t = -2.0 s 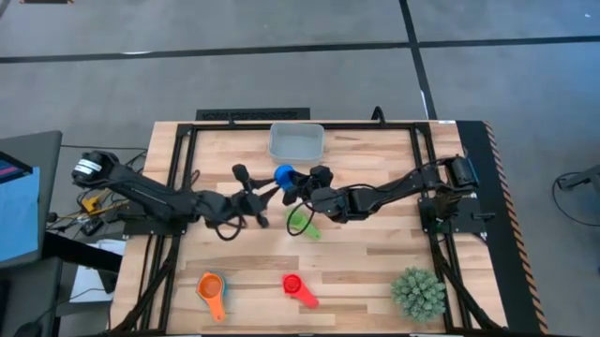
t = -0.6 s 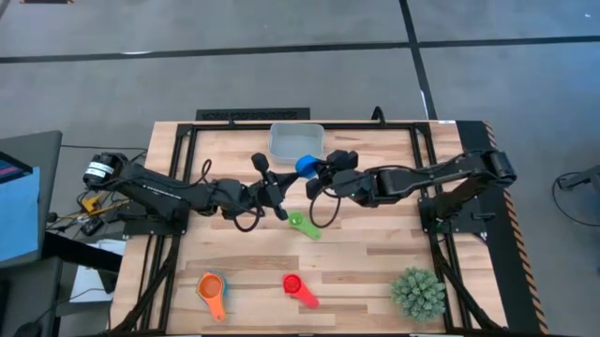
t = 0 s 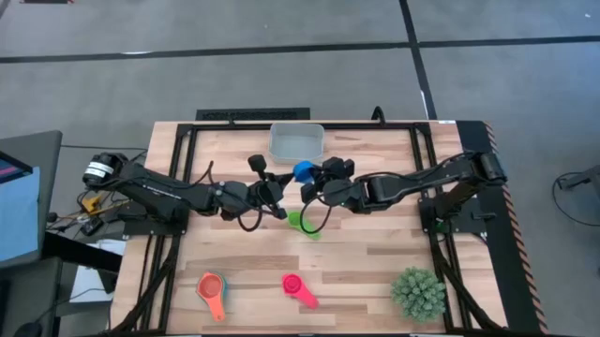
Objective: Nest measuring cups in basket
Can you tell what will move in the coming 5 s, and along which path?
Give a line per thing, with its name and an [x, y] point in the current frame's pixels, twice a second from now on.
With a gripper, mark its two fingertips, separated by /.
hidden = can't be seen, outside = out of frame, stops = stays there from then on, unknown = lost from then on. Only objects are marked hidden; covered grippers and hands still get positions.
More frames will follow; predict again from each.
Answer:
blue measuring cup: [304, 173] [304, 175] [302, 170] [300, 169] [296, 172] [291, 181] [290, 198] [291, 210] [291, 208] [298, 206] [299, 201]
robot's left gripper: [294, 171]/[294, 171] [295, 177]/[295, 178] [292, 177]/[295, 187] [288, 176]/[292, 185] [293, 176]/[297, 186] [297, 188]/[297, 189] [296, 206]/[296, 206] [297, 230]/[297, 230] [298, 224]/[298, 224] [277, 192]/[280, 200] [293, 187]/[296, 195]
robot's right gripper: [308, 169]/[309, 168] [308, 169]/[309, 168] [307, 164]/[308, 163] [302, 162]/[303, 162] [301, 162]/[302, 161] [295, 172]/[297, 171] [295, 210]/[303, 198] [295, 226]/[300, 211] [292, 219]/[292, 218] [298, 214]/[298, 214] [296, 215]/[296, 214]

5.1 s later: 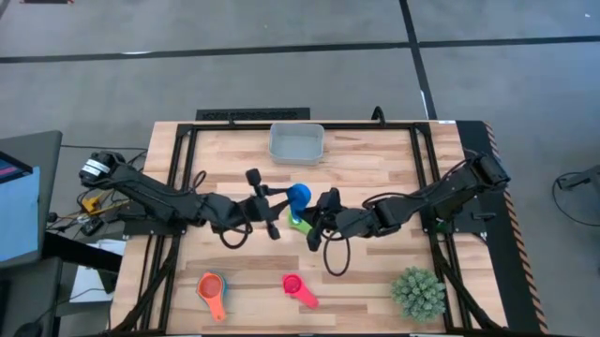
blue measuring cup: [298, 200] [297, 203] [296, 206] [285, 204] [265, 222] [240, 254] [215, 286] [213, 289] [215, 285] stops
robot's left gripper: [292, 184]/[295, 192] [288, 181]/[290, 187] [292, 183]/[295, 189] [291, 188]/[291, 189] [259, 211]/[259, 211] [216, 246]/[216, 246] [205, 277]/[205, 277] [208, 273]/[209, 274] [211, 270]/[213, 272] [218, 259]/[222, 264] [213, 265]/[217, 271]
robot's right gripper: [296, 216]/[296, 215] [296, 217]/[296, 216] [295, 222]/[295, 222] [295, 228]/[296, 226] [300, 230]/[306, 219] [304, 230]/[309, 219] [307, 230]/[313, 219] [308, 230]/[314, 219] [309, 230]/[315, 219] [310, 233]/[316, 222] [317, 249]/[322, 238]

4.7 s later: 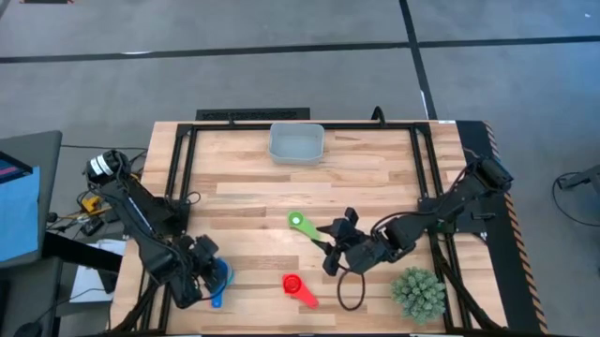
red measuring cup: [299, 289] [299, 289] [299, 289] [299, 289] [300, 290] [300, 288] [301, 283] [301, 283] [297, 280] [291, 277] [282, 275]
robot's left gripper: [215, 261]/[220, 266] [211, 264]/[215, 270] [224, 242]/[228, 248] [235, 238]/[237, 242] [234, 238]/[236, 243] [231, 235]/[233, 240] [235, 226]/[237, 230] [236, 224]/[238, 229] [237, 225]/[240, 229] [259, 243]/[263, 250] [270, 248]/[273, 257]
robot's right gripper: [312, 240]/[317, 229] [319, 252]/[324, 241] [316, 225]/[321, 216] [297, 242]/[301, 235] [288, 281]/[291, 272] [297, 281]/[300, 275] [298, 260]/[301, 255] [303, 266]/[309, 254] [304, 269]/[307, 264] [290, 255]/[291, 253] [278, 254]/[279, 252]

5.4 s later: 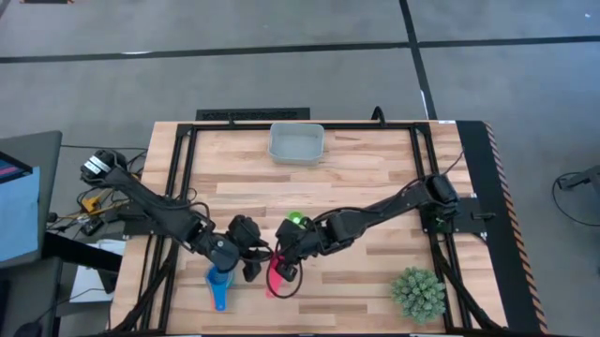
red measuring cup: [276, 273] [273, 269] [270, 265] [266, 262] [258, 262] [242, 268] [212, 282] [213, 279] [213, 281] [221, 282] [222, 283]
robot's left gripper: [270, 247]/[272, 255] [263, 251]/[266, 258] [264, 252]/[266, 254] [265, 253]/[265, 253] [256, 262]/[260, 267] [246, 272]/[246, 272] [215, 291]/[215, 291] [214, 288]/[214, 288] [211, 290]/[212, 291] [208, 289]/[212, 291] [195, 291]/[196, 292]
robot's right gripper: [279, 250]/[281, 248] [274, 245]/[275, 243] [271, 243]/[272, 241] [272, 242]/[273, 240] [264, 242]/[266, 240] [260, 248]/[263, 243] [262, 251]/[268, 240] [263, 251]/[269, 241] [264, 251]/[270, 241] [264, 251]/[270, 240] [263, 272]/[267, 264]

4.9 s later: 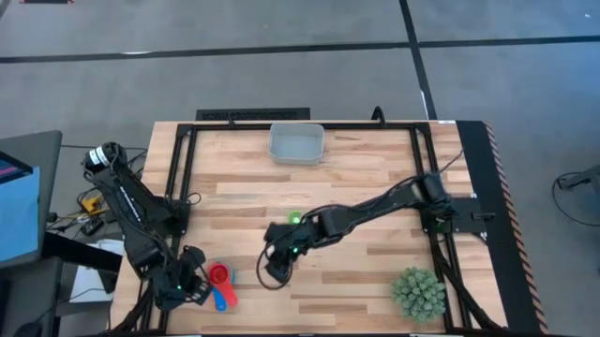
blue measuring cup: [218, 284] [219, 284] [226, 282] [228, 279] [229, 278] [230, 277] [232, 275] stops
red measuring cup: [222, 283] [223, 283] [228, 278] [230, 273] [231, 272] stops
orange measuring cup: [217, 286] [218, 286] [225, 283] hidden hidden hidden hidden hidden hidden hidden [231, 272]
teal measuring cup: [219, 284] [220, 284] [225, 282] hidden hidden hidden hidden hidden hidden hidden [231, 273]
robot's left gripper: [199, 291]/[201, 292] [203, 302]/[203, 302] [227, 299]/[227, 299] [234, 296]/[234, 296] [234, 295]/[234, 295] [236, 292]/[236, 292] [238, 288]/[238, 288] [240, 285]/[240, 285] [241, 288]/[241, 288] [241, 253]/[241, 253] [229, 245]/[229, 245]
robot's right gripper: [265, 267]/[270, 258] [258, 280]/[261, 274] [253, 284]/[256, 278] [251, 269]/[254, 263] [249, 274]/[251, 268] [247, 274]/[249, 268] [250, 266]/[252, 259] [249, 268]/[250, 261] [262, 229]/[266, 221] [294, 218]/[298, 209] [300, 213]/[304, 205]

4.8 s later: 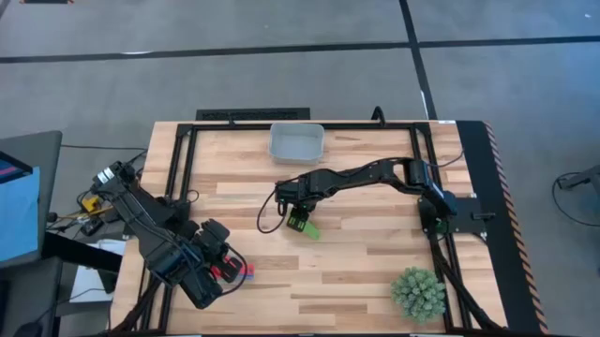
green measuring cup: [303, 225] [290, 232] [277, 238] [268, 240] [264, 234] [262, 231] [262, 234] [256, 239] [232, 257] [224, 269] [226, 276]
robot's left gripper: [230, 246]/[230, 246] [223, 240]/[223, 240] [215, 232]/[215, 232] [229, 223]/[232, 226] [248, 217]/[254, 222] [255, 220]/[260, 225] [255, 222]/[257, 225] [248, 224]/[248, 224] [216, 242]/[216, 242] [214, 263]/[214, 263] [212, 261]/[212, 261]
robot's right gripper: [298, 215]/[302, 207] [301, 213]/[303, 210] [287, 226]/[287, 226] [265, 224]/[266, 224] [259, 215]/[259, 214] [263, 215]/[263, 214] [262, 224]/[263, 222] [263, 226]/[266, 222] [270, 221]/[278, 210] [275, 225]/[283, 214] [280, 234]/[287, 222]

